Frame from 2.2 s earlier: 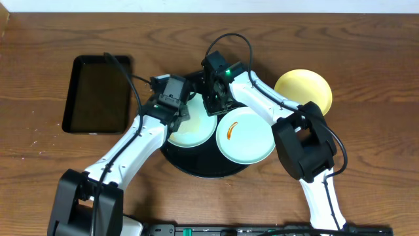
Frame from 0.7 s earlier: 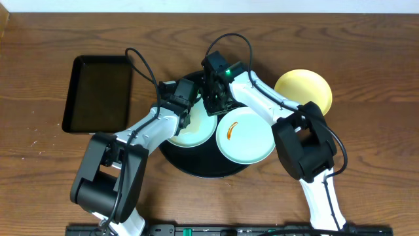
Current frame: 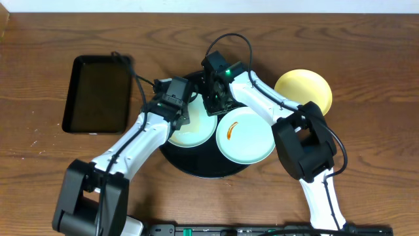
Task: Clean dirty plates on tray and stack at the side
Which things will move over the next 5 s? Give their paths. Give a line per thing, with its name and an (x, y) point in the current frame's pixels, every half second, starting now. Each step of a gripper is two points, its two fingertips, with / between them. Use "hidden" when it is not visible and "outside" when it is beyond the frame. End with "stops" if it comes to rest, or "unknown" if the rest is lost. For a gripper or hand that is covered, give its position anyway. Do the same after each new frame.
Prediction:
pale green plate with faint yellow smear: (190, 120) (190, 120) (190, 120) (190, 120) (190, 120) (190, 119) (195, 108) (212, 83) (234, 65) (244, 60) (245, 55)
orange and green sponge: hidden (192, 123) (193, 128) (189, 134) (175, 130) hidden (160, 99) (173, 105) stops
robot's left gripper: (165, 114)/(167, 114) (188, 122)/(190, 122) (191, 128)/(192, 128) (187, 134)/(188, 134) (166, 130)/(167, 130) (153, 118)/(155, 118) (164, 114)/(165, 113) (172, 117)/(174, 117) stops
robot's right gripper: (215, 112)/(215, 112) (215, 112)/(215, 112) (215, 112)/(215, 112) (215, 112)/(215, 112) (215, 112)/(215, 112) (215, 111)/(215, 111) (215, 99)/(215, 99) (234, 68)/(234, 68) (261, 45)/(261, 45) (259, 38)/(259, 38) (255, 38)/(255, 38)

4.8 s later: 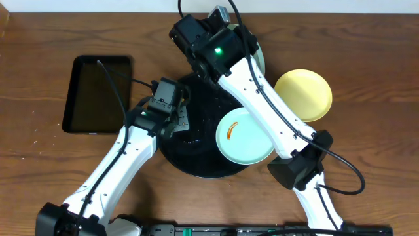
pale green plate with faint yellow smear: (244, 54) (247, 56) hidden (236, 73) (283, 73) (303, 83) (303, 92) stops
robot's right gripper: (255, 38)/(255, 38) (256, 37)/(256, 37) (253, 39)/(253, 39) (261, 55)/(261, 55) (320, 58)/(320, 58) (335, 82)/(335, 82) (321, 91)/(337, 95) (306, 96)/(321, 103) (268, 109)/(288, 110) (259, 113)/(294, 111) (253, 134)/(285, 135)

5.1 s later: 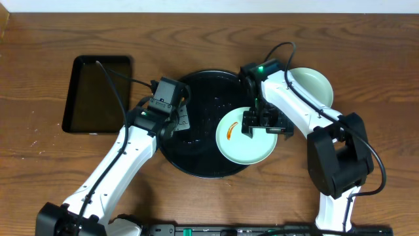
pale green plate with orange sauce streak: (246, 135) (233, 134) (228, 133) (227, 133) (218, 135) (220, 130) (208, 120) (209, 116) stops
robot's right gripper: (254, 137)/(285, 139) (263, 145)/(271, 146) (251, 142)/(263, 143) (247, 142)/(259, 142) (241, 131)/(246, 131) (247, 127)/(248, 127) (234, 117)/(234, 117) (230, 113)/(245, 110) (230, 108)/(249, 109) (230, 112)/(242, 114) (234, 115)/(234, 115)

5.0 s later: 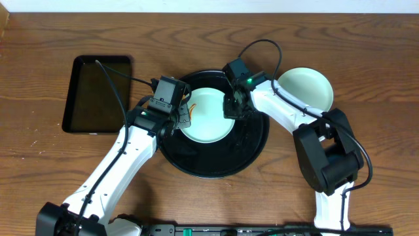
orange and green sponge: (173, 105) (179, 96) (199, 104) (191, 101) (184, 98) (180, 98) (183, 105) (187, 110) (198, 110) (209, 111) (196, 111)
robot's left gripper: (174, 114)/(176, 114) (180, 104)/(182, 104) (199, 108)/(200, 107) (205, 116)/(206, 116) (195, 114)/(197, 114) (172, 105)/(173, 105) (198, 108)/(199, 109) (185, 114)/(186, 114) (195, 114)/(196, 114) (208, 116)/(209, 115) (194, 114)/(195, 114)
robot's right gripper: (234, 115)/(234, 115) (239, 107)/(239, 107) (236, 107)/(236, 107) stops

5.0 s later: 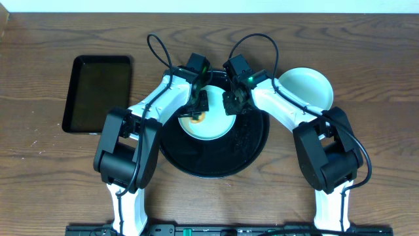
pale green plate with orange sauce streak: (208, 112) (205, 114) (205, 115) (204, 114) (203, 114) (202, 114) (202, 113) (215, 107) (234, 81) (250, 75) (255, 66)
orange and green sponge: (196, 111) (179, 105) (179, 104) (194, 109) (188, 112) (183, 114) (175, 110) (167, 105) stops
robot's left gripper: (194, 114)/(195, 114) (175, 112)/(176, 112) (169, 103)/(170, 103) (203, 112)/(204, 112) (200, 119)/(201, 119) (181, 121)/(183, 121) (163, 110)/(164, 110) (157, 99)/(159, 99) (163, 104)/(164, 104) stops
robot's right gripper: (235, 108)/(235, 108) (230, 110)/(230, 110) (233, 109)/(233, 109) (233, 109)/(233, 109) (233, 109)/(233, 109) (233, 109)/(233, 109) (230, 110)/(230, 110) (241, 100)/(241, 100) (263, 66)/(263, 66) (272, 57)/(272, 57) (270, 47)/(270, 47)

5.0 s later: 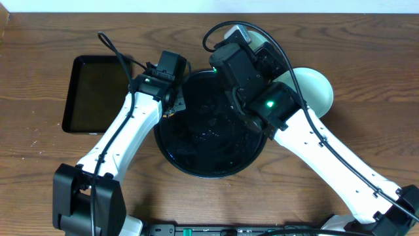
pale green plate with orange sauce streak: (255, 66) (255, 66) (256, 73) (274, 84) (318, 93) (347, 94) (360, 95) (371, 95) (371, 95) (372, 98) (366, 82)
robot's right gripper: (270, 47)/(270, 47) (272, 45)/(272, 45) (272, 46)/(272, 46) (296, 66)/(296, 66) (343, 90)/(343, 90) (340, 84)/(353, 90) (345, 93)/(368, 105) (352, 78)/(365, 85) (341, 82)/(353, 88) (346, 87)/(346, 87) (350, 67)/(350, 67)

